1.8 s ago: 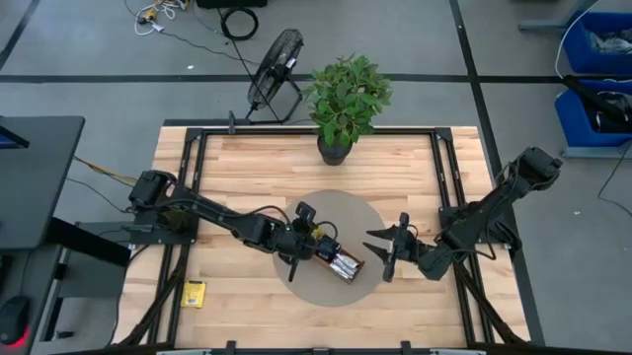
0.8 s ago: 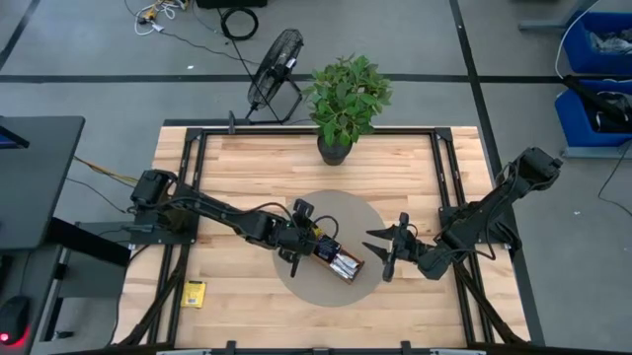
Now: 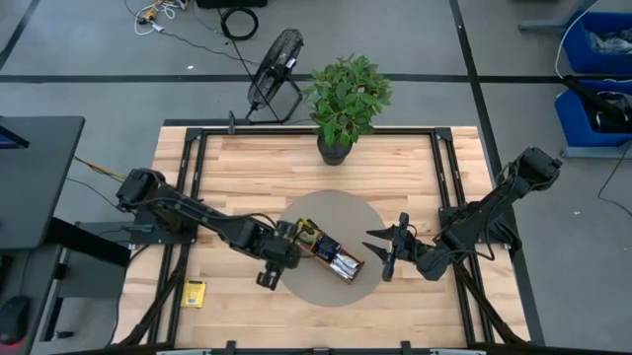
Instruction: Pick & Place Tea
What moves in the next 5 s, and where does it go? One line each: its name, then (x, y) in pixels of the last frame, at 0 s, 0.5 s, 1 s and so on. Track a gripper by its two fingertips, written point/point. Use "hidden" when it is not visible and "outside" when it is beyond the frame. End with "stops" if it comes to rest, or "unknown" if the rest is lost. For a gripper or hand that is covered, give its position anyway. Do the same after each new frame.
yellow tea packet: (194, 294) (194, 294) (194, 294) (194, 294) (194, 294) (194, 294) (194, 294) hidden (214, 283) (237, 270) (280, 244)
robot's left gripper: (290, 256)/(287, 264) (288, 280)/(285, 288) (267, 265)/(264, 274) (232, 259)/(231, 267) (203, 272)/(203, 279) (199, 276)/(199, 286) (196, 277)/(197, 292) (198, 276)/(199, 283) (215, 273)/(215, 273) (243, 257)/(243, 257) (282, 237)/(282, 238)
robot's right gripper: (363, 243)/(366, 232) (362, 243)/(366, 232) (361, 261)/(362, 249) (356, 269)/(354, 256) (356, 272)/(353, 259) (356, 271)/(353, 259) (355, 271)/(353, 258) (355, 271)/(353, 258) (355, 269)/(353, 256) stops

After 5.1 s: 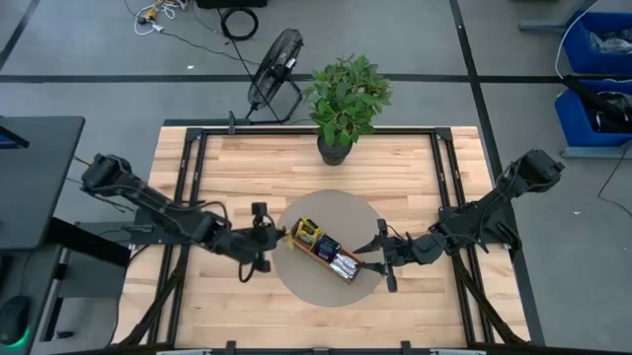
yellow tea packet: (289, 239) (299, 232) (306, 230) stops
robot's left gripper: (287, 233)/(287, 233) (301, 226)/(301, 227) (309, 229)/(309, 229) (307, 229)/(307, 229) (308, 232)/(308, 233) (307, 229)/(305, 239) (312, 247)/(311, 257) (309, 260)/(307, 267) (271, 231)/(271, 236) (262, 233)/(262, 237) (257, 229)/(257, 233)
robot's right gripper: (354, 266)/(353, 253) (354, 265)/(353, 253) (355, 265)/(353, 253) (355, 266)/(354, 253) (355, 263)/(354, 251) (355, 263)/(354, 251) (354, 264)/(353, 252) (366, 272)/(363, 260) (363, 259)/(363, 247) (369, 263)/(365, 252) (377, 253)/(374, 242)

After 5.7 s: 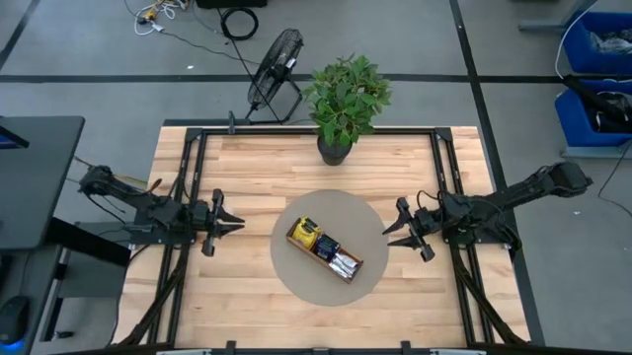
robot's left gripper: (245, 221)/(245, 225) (237, 210)/(237, 214) (240, 215)/(239, 219) stops
robot's right gripper: (387, 245)/(382, 235) (391, 233)/(388, 223) (398, 230)/(394, 219) stops

